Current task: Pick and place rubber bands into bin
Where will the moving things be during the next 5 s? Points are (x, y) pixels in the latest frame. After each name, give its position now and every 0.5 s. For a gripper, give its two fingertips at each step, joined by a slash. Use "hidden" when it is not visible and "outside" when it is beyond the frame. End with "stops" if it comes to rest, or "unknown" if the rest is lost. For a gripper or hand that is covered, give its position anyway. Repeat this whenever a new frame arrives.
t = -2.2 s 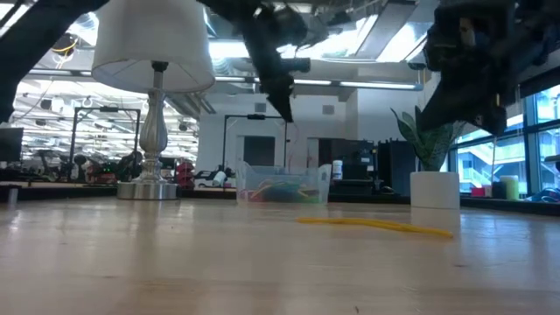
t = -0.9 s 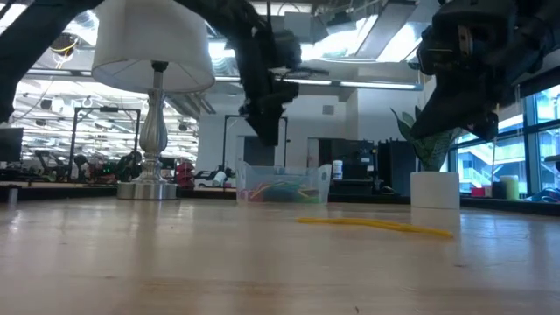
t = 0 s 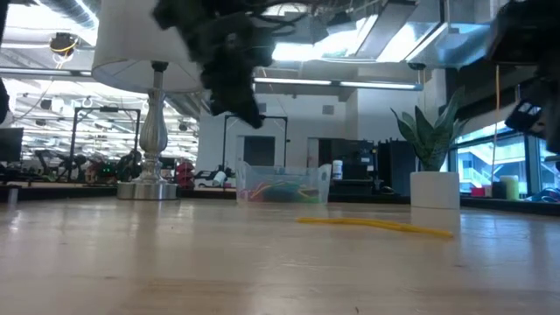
green rubber band: hidden hidden hidden (530, 279) (367, 109) (314, 104) (292, 125) (290, 160) (289, 179) (287, 184) (285, 189)
robot's left gripper: (259, 128)/(259, 128) (186, 128)/(186, 128) (166, 123)/(166, 123) (164, 122)/(164, 122) (168, 123)/(168, 123) (188, 132)/(188, 132) (197, 133)/(197, 133) (199, 133)/(199, 133) (193, 129)/(193, 128) (166, 119)/(166, 119) (210, 93)/(210, 93)
robot's right gripper: (558, 150)/(558, 151) outside outside (504, 280)/(500, 279) (342, 89)/(342, 89) (297, 81)/(297, 81) (271, 133)/(271, 133) (281, 165)/(286, 166) (296, 160)/(306, 162) (299, 125)/(308, 130) (420, 114)/(421, 119)

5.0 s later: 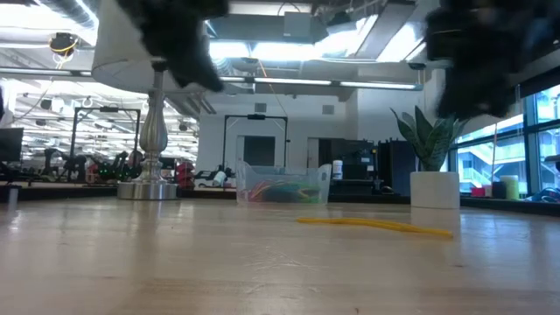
yellow rubber band: (374, 225) (374, 225) (362, 203) (332, 147) (305, 111) (285, 147) (283, 172) (285, 186) stops
robot's left gripper: (217, 92)/(217, 92) (332, 146)/(332, 145) (334, 223)/(339, 227) (320, 152)/(320, 152) (299, 76)/(299, 76) (280, 139)/(280, 139) (271, 160)/(274, 162) (276, 101)/(282, 100) (208, 92)/(210, 93) (182, 147)/(180, 148) (172, 123)/(169, 119)
robot's right gripper: (431, 115)/(432, 118) outside outside outside outside (528, 105)/(528, 107) (504, 106)/(504, 108) (508, 116)/(507, 117) (508, 115)/(507, 117) (507, 113)/(506, 114) (503, 105)/(502, 106)

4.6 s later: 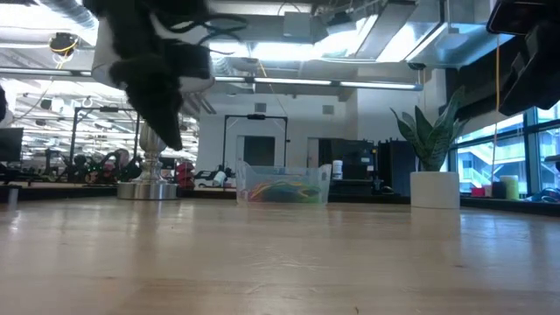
robot's left gripper: (179, 150)/(176, 150) (164, 118)/(161, 113) (142, 75)/(134, 66) stops
robot's right gripper: (507, 113)/(506, 114) (499, 102)/(498, 103) (475, 97)/(474, 99) (475, 99)/(475, 101) (486, 100)/(486, 101) outside outside outside outside outside outside

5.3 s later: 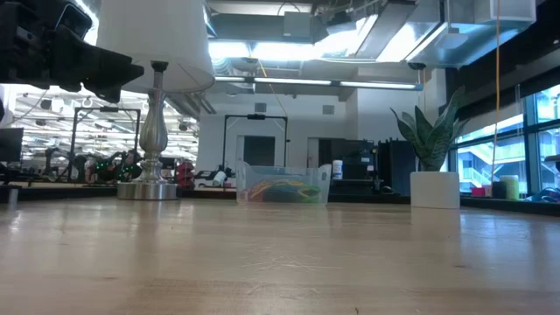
teal rubber band: hidden (396, 123) (348, 123) (299, 123) (280, 139) (281, 166) (280, 185) stops
robot's right gripper: outside (394, 63)/(395, 63) (287, 68)/(287, 68) (270, 78)/(271, 78) (272, 145)/(272, 145) (275, 157)/(279, 159) (280, 149)/(285, 153) (286, 108)/(287, 108) (336, 147)/(335, 147) (370, 158)/(370, 159) (424, 115)/(424, 115)

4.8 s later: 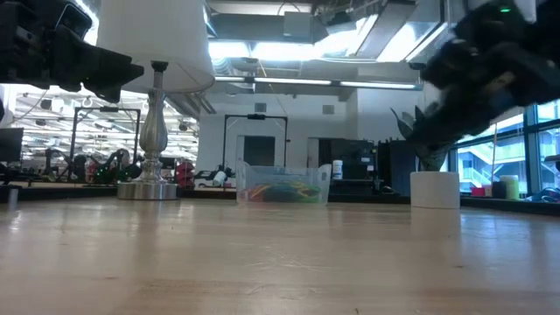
robot's right gripper: (404, 140)/(404, 140) (426, 84)/(426, 84) (437, 62)/(437, 62) (447, 76)/(446, 76) stops

